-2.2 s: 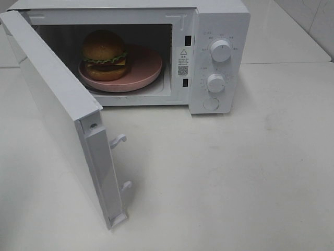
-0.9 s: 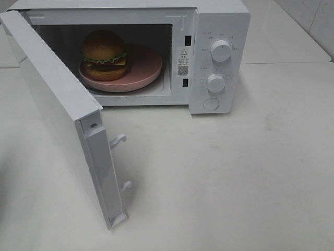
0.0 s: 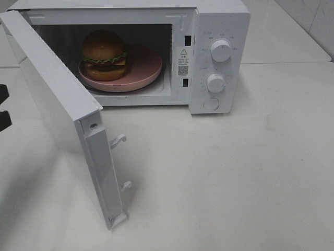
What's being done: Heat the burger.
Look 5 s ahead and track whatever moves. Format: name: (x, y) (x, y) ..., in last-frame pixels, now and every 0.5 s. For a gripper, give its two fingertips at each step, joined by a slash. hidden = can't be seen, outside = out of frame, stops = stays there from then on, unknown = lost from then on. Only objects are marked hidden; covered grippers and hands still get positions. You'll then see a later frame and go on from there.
white microwave door: (62, 111) (67, 109) (100, 82) (106, 70) (107, 68) (107, 65) stops
left gripper: (4, 88)/(7, 93) (35, 86)/(39, 90) (86, 71)/(90, 75) (128, 53)/(133, 55) (142, 50)/(146, 52) (153, 47)/(157, 49) (165, 75)/(169, 75) (175, 122)/(180, 120) (185, 169)/(191, 165) (48, 123)/(99, 132) outside

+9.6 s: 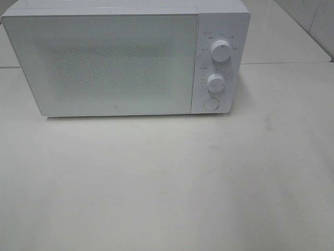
right gripper: outside outside (301, 60)/(331, 59) (284, 68)/(330, 70) (248, 85)/(292, 86) (224, 85)/(265, 85) (209, 79)/(248, 80) (198, 75)/(236, 76) (195, 77)/(232, 78) (199, 79)/(228, 80) (206, 80)/(224, 81)

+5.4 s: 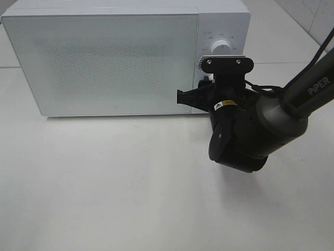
right gripper: (206, 80)/(224, 81) (208, 78)/(223, 84) (210, 76)/(221, 87) (213, 74)/(218, 90) (217, 73)/(214, 91) (220, 74)/(210, 91) (220, 74)/(210, 91) (214, 72)/(205, 95) (204, 65)/(204, 100) (194, 88)/(215, 110) (218, 115)/(246, 115)

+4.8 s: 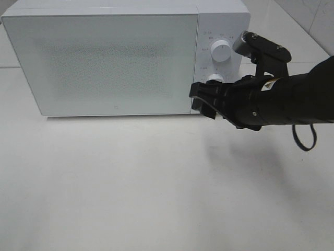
right gripper: (195, 105)/(223, 112) (253, 130)/(280, 120) (299, 151)/(326, 127) outside outside outside outside outside outside (304, 45)/(328, 36) (279, 71)/(311, 66)

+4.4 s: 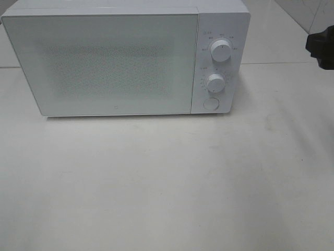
right gripper: (308, 40)/(331, 30) (284, 66)/(315, 60) (260, 91)/(298, 90) (237, 112)/(280, 114) (221, 112)/(257, 114) (228, 107)/(243, 113) (237, 108)/(242, 118) (230, 110)/(232, 118) (223, 109)/(224, 115) (218, 106)/(219, 112) (213, 103)/(214, 109)

